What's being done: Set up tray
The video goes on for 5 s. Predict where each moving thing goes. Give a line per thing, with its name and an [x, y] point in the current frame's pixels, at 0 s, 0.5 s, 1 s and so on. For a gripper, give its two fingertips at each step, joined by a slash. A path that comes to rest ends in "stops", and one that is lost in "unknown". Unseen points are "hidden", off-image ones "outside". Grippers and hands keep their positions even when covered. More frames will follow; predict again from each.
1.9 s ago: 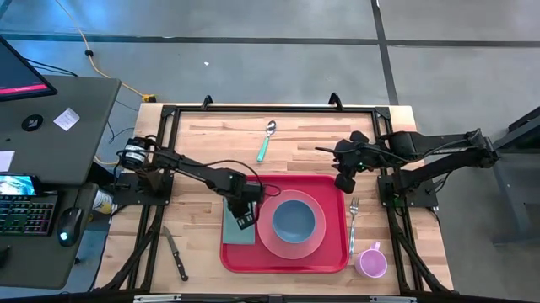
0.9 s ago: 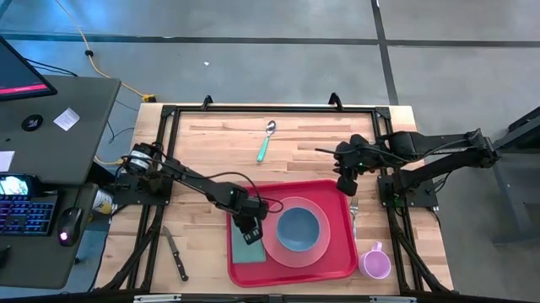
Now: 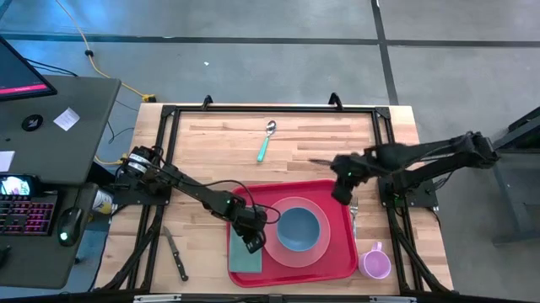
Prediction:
pink plate: [296, 232] [296, 232] [297, 232] [300, 237] [304, 244] stops
blue bowl: [298, 229] [298, 229] [298, 229] [301, 233] [305, 240] [306, 243] [308, 244] [309, 246] [305, 246] [303, 247] [307, 248]
robot's left gripper: [255, 238]/[256, 240] [260, 236]/[261, 238] [258, 241]/[259, 243] [254, 235]/[255, 237] [251, 233]/[252, 235] [251, 233]/[252, 235] [252, 231]/[253, 233] [244, 225]/[245, 228] [244, 225]/[245, 227] [248, 218]/[250, 220] [256, 218]/[258, 220]
robot's right gripper: [334, 187]/[335, 184] [321, 207]/[323, 203] [325, 215]/[327, 211] [320, 218]/[322, 213] [324, 220]/[324, 220] [326, 222]/[326, 221] [327, 223]/[327, 223] [325, 228]/[328, 225] [323, 223]/[325, 221] [327, 220]/[330, 218] [327, 220]/[330, 218]

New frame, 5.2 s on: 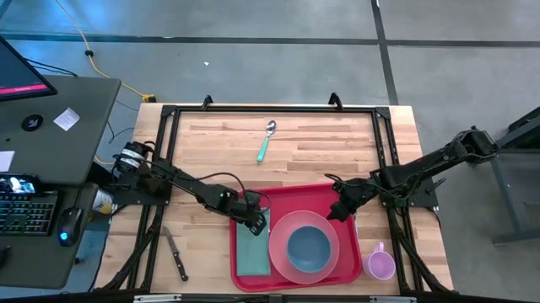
green-handled spoon: [266, 141] [266, 141] [266, 141] [266, 141] [266, 141] [266, 141] [265, 141] [262, 141] [256, 147] [252, 185] [247, 223]
robot's left gripper: [256, 218]/[258, 219] [256, 221]/[258, 222] [255, 223]/[256, 224] [258, 187]/[260, 189] [260, 137]/[262, 137] [259, 138]/[265, 141] [261, 143]/[268, 147] [258, 147]/[260, 148] [254, 142]/[256, 144] [256, 176]/[259, 177] [244, 226]/[247, 225]
robot's right gripper: [327, 219]/[329, 217] [326, 218]/[329, 216] [325, 216]/[328, 214] [325, 193]/[326, 190] [332, 166]/[332, 164] [335, 154]/[336, 153] [332, 164]/[333, 163] [331, 173]/[333, 172] [332, 175]/[333, 173] [343, 169]/[342, 162] [352, 164]/[352, 156]

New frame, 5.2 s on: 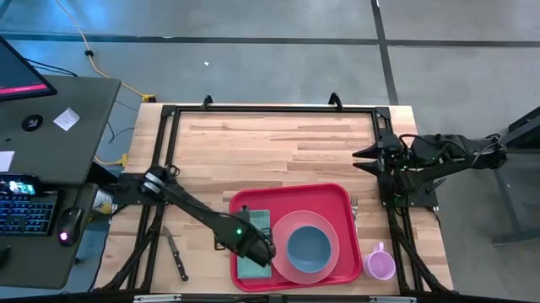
robot's left gripper: [247, 237]/[250, 237] [246, 245]/[249, 244] [244, 248]/[248, 247] [242, 249]/[251, 248] [234, 244]/[243, 245] [200, 261]/[209, 260] [194, 253]/[203, 253] [195, 251]/[204, 250] [177, 249]/[186, 248] [174, 247]/[183, 249] [166, 255]/[175, 257]

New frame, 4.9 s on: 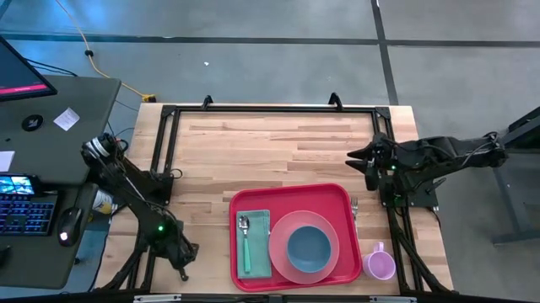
black-handled knife: [175, 253] [175, 253] [174, 255] [175, 257] [175, 258] [176, 255] [197, 247] [210, 233] stops
robot's left gripper: [168, 257]/[176, 258] [167, 251]/[176, 252] [178, 262]/[187, 263] [175, 256]/[184, 257] [174, 258]/[182, 261] [178, 253]/[184, 254] [199, 246]/[201, 247] [210, 237]/[212, 237] [209, 238]/[219, 237] [207, 248]/[218, 247] [209, 249]/[212, 248]

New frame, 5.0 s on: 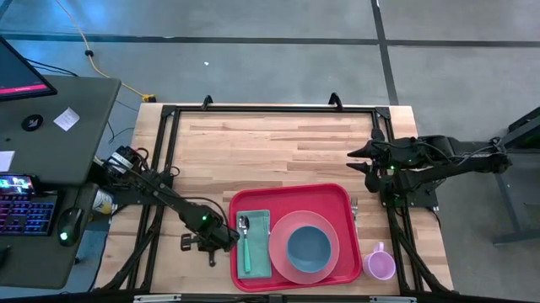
black-handled knife: [210, 237] [231, 235] [252, 234] [259, 235] [256, 238] [254, 240] stops
robot's left gripper: [209, 249]/[212, 248] [210, 235]/[214, 234] [255, 236]/[258, 236] [257, 254]/[260, 254] [249, 254]/[253, 254] [248, 252]/[253, 252] [252, 254]/[258, 254] [251, 257]/[258, 256] [254, 257]/[262, 257] [255, 220]/[262, 221] [251, 166]/[256, 172]
robot's right gripper: [346, 164]/[347, 156] [346, 161]/[348, 153] [346, 161]/[347, 154] [348, 167]/[349, 159] [346, 166]/[348, 159] [344, 168]/[346, 162] [344, 168]/[346, 162] [344, 168]/[346, 162] [345, 171]/[346, 165] [361, 186]/[366, 182] [336, 189]/[341, 186]

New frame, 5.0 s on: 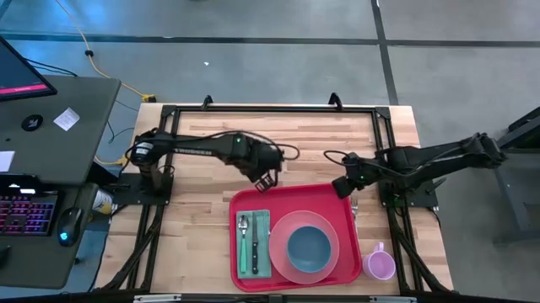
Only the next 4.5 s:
red tray: [295, 237] [295, 237] [295, 237] [295, 237] [292, 234] [281, 221] [271, 205] [271, 192] [271, 187] [271, 187]
pink plate: [304, 247] [304, 247] [304, 247] [304, 247] [301, 244] [290, 232] [280, 215] [280, 202] [280, 197] [280, 197]
blue bowl: [309, 249] [309, 249] [309, 249] [309, 249] [306, 246] [294, 233] [283, 215] [283, 202] [283, 196] [283, 196]
teal napkin: [253, 244] [253, 244] [253, 244] [253, 244] [251, 240] [241, 227] [232, 209] [233, 196] [235, 189] [235, 189]
green-handled spoon: [243, 244] [243, 244] [243, 244] [243, 244] [240, 240] [231, 226] [222, 208] [224, 195] [225, 187] [225, 187]
black-handled knife: [255, 243] [255, 243] [255, 243] [255, 243] [252, 239] [242, 225] [234, 207] [235, 195] [236, 188] [236, 188]
robot's left gripper: [251, 166]/[256, 172] [251, 176]/[252, 182] [249, 183]/[249, 189] [250, 186]/[251, 192] [248, 185]/[249, 191] [238, 173]/[238, 179] [233, 159]/[233, 164] [234, 145]/[234, 151] [237, 137]/[237, 143] [231, 140]/[232, 146]
robot's right gripper: [336, 189]/[341, 186] [335, 200]/[340, 198] [335, 202]/[340, 200] [344, 207]/[348, 203] [348, 205]/[352, 202] [346, 204]/[351, 201] [345, 205]/[350, 202] [345, 205]/[350, 203] [348, 210]/[352, 207] [354, 220]/[358, 216]

